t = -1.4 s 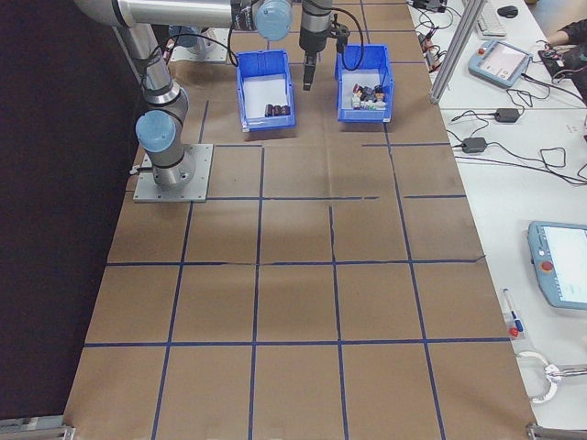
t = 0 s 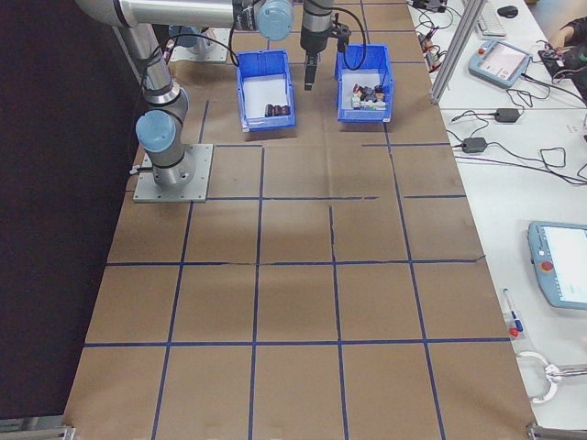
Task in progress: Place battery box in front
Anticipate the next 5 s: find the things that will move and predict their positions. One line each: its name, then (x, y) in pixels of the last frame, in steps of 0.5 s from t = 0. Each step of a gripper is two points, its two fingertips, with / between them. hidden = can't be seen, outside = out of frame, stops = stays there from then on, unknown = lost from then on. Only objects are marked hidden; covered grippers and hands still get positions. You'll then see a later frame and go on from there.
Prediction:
blue bin with colorful buttons: (364, 83) (364, 83) (364, 83) (364, 83) (364, 83) (364, 83) (364, 83) (365, 83) (369, 82) (375, 86) (385, 101)
right gripper: (308, 91)/(308, 83) (326, 84)/(324, 77) (344, 77)/(341, 71) (357, 69)/(349, 63) (360, 56)/(337, 53) (358, 57)/(332, 55) (355, 65)/(330, 63) (352, 70)/(332, 68) (353, 64)/(341, 63) (356, 66)/(350, 65) (363, 81)/(357, 80)
left gripper: outside outside outside outside outside outside outside (224, 61)/(250, 61) (228, 71)/(252, 69) (232, 77)/(253, 75) (235, 77)/(250, 76)

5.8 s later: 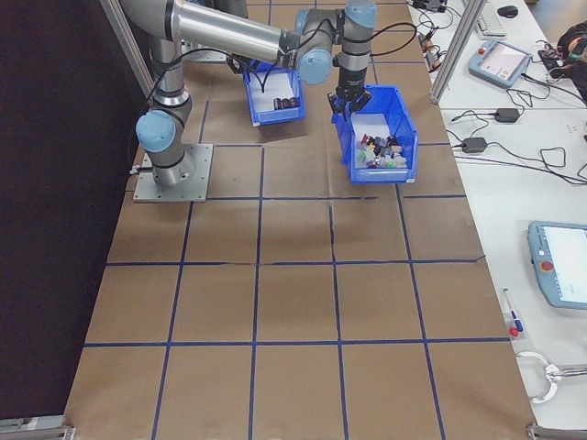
blue bin with dark batteries: (273, 86) (297, 67) (320, 48) (342, 58) (359, 73) (364, 82) (362, 88) stops
blue bin with colorful buttons: (374, 135) (358, 141) (341, 147) (335, 148) (330, 148) (321, 148) (307, 147) (296, 141) (289, 129) (285, 118) (283, 106)
right gripper: (350, 115)/(345, 114) (332, 121)/(326, 121) (313, 128)/(307, 128) (307, 129)/(301, 129) (303, 129)/(297, 129) (294, 130)/(287, 130) (280, 128)/(274, 128) (270, 122)/(264, 122) (264, 111)/(258, 111) (260, 100)/(255, 100) (258, 89)/(253, 89)
left gripper: (241, 74)/(247, 73) (264, 55)/(269, 54) (286, 36)/(292, 34) (310, 47)/(316, 46) (329, 62)/(336, 61) (334, 70)/(340, 69) (333, 73)/(343, 73) (328, 62)/(342, 65) (320, 38)/(337, 46) outside outside

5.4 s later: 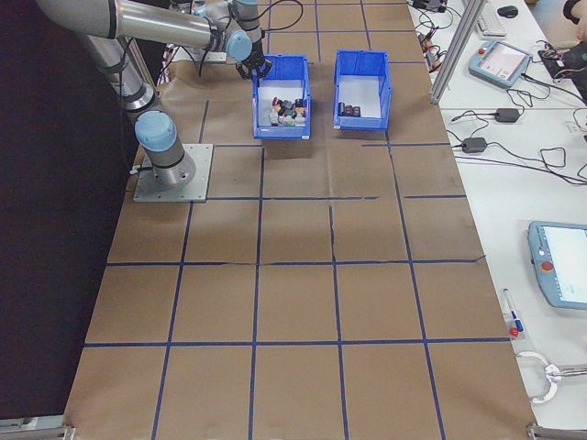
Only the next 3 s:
right gripper: (257, 80)/(251, 80) (260, 77)/(247, 78) (263, 74)/(242, 76) (271, 73)/(246, 74) (291, 74)/(267, 71) (306, 78)/(290, 73) (318, 82)/(315, 76)

